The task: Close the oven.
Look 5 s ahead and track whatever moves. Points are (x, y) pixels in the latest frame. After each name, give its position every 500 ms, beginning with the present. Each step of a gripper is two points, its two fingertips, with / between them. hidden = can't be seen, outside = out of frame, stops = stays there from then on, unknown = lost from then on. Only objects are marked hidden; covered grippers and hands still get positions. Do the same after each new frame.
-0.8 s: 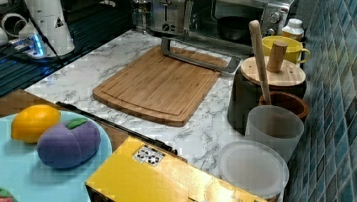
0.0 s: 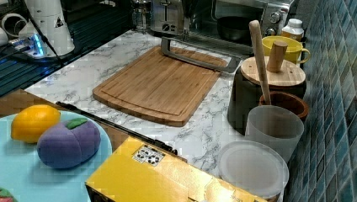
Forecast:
toaster oven door: (208, 49) (208, 49) (208, 49) (208, 49) (208, 49) (208, 49) (208, 49) (208, 49) (209, 45) (210, 39) (213, 35)
robot gripper: (187, 16)/(190, 16) (190, 36)/(193, 36) (186, 48)/(190, 48) (181, 58)/(185, 58) (184, 58)/(187, 58) (189, 56)/(192, 56) (191, 55)/(195, 55) (189, 56)/(193, 57) (189, 48)/(193, 49) (191, 38)/(194, 39) (195, 28)/(199, 28)

